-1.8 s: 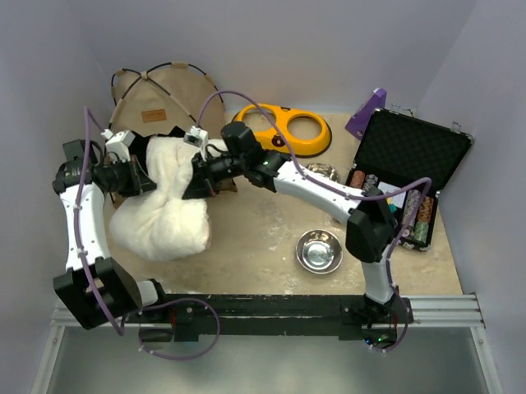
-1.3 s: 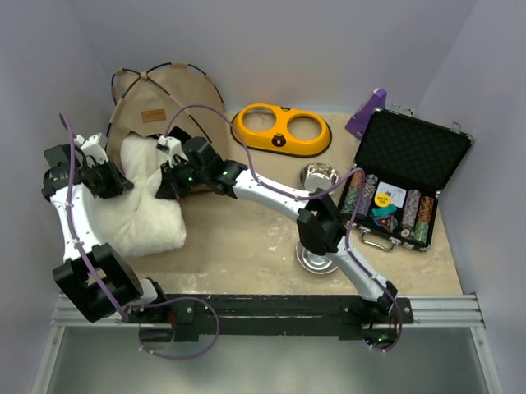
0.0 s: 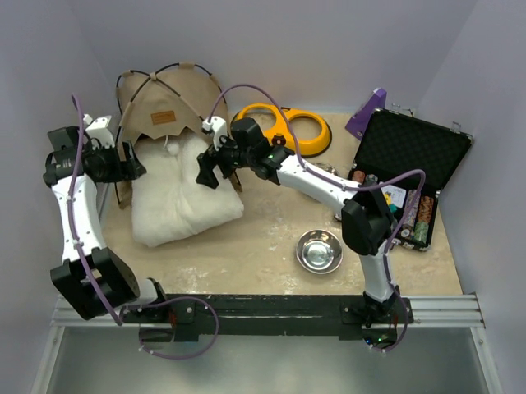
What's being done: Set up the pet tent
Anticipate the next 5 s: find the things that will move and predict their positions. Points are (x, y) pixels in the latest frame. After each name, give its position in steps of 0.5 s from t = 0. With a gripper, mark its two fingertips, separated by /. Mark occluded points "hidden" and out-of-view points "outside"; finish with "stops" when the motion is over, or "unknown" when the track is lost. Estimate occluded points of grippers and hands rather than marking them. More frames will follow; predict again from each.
white fluffy cushion: (182, 187) (186, 190) (185, 190) (175, 175) (175, 160) stops
robot's left gripper: (121, 172)/(145, 170) (121, 214)/(145, 215) (143, 235)/(159, 238) (140, 195)/(140, 195) (148, 156)/(148, 156) (141, 160)/(160, 165) (150, 156)/(168, 166) (193, 168)/(203, 175) (195, 156)/(211, 168) (161, 163)/(183, 183) (176, 172)/(194, 193)
robot's right gripper: (197, 181)/(213, 162) (237, 196)/(252, 179) (232, 217)/(239, 207) (212, 186)/(212, 186) (201, 155)/(201, 155) (198, 164)/(206, 154) (182, 160)/(198, 133) (249, 140)/(267, 122) (268, 134)/(287, 115) (281, 153)/(301, 132) (318, 217)/(324, 191)

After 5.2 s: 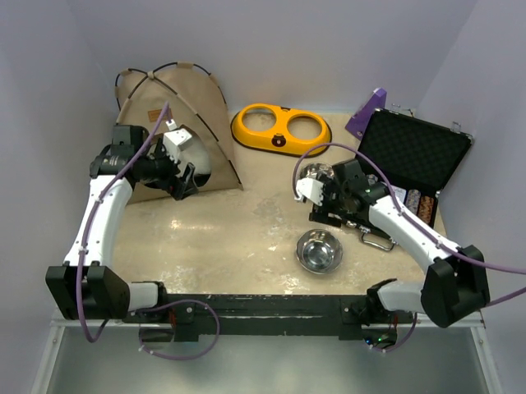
steel pet bowl: (318, 180) (302, 149) (281, 114) (266, 114) (261, 117) stops
steel pet bowl: (319, 251) (319, 251) (319, 251) (319, 251) (319, 251) (319, 251) (319, 251) (319, 249) (287, 183) (307, 101) (305, 110)
robot's left gripper: (180, 172)/(198, 190) (177, 168)/(196, 185) (177, 167)/(196, 184) (175, 162)/(195, 178) (171, 159)/(193, 176) (173, 151)/(195, 166) (196, 160)/(213, 176) (192, 163)/(211, 179) (189, 161)/(209, 177) (187, 158)/(207, 173) (186, 158)/(206, 174)
robot's right gripper: (325, 218)/(329, 192) (313, 202)/(315, 184) (282, 138)/(282, 137) (258, 125)/(258, 125) (251, 137)/(255, 114) (276, 130)/(283, 100) (326, 233)/(318, 210) (319, 234)/(315, 224) (294, 166)/(294, 165) (324, 97)/(324, 97) (321, 111)/(321, 111)

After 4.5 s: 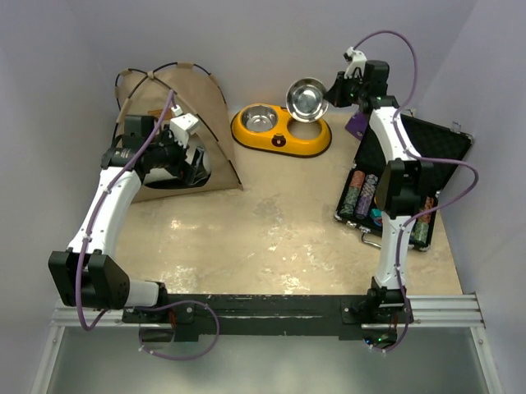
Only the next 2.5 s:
steel pet bowl: (307, 100) (305, 110) (305, 123) stops
robot's left gripper: (187, 158)/(207, 173) (186, 158)/(206, 174) (186, 159)/(206, 174) (183, 140)/(205, 157) (137, 125)/(165, 131) (134, 165)/(163, 169)
robot's right gripper: (324, 97)/(324, 97) (321, 111)/(321, 111) (318, 118)/(323, 119) (310, 94)/(327, 92) (252, 105)/(267, 84) (257, 156)/(273, 135)

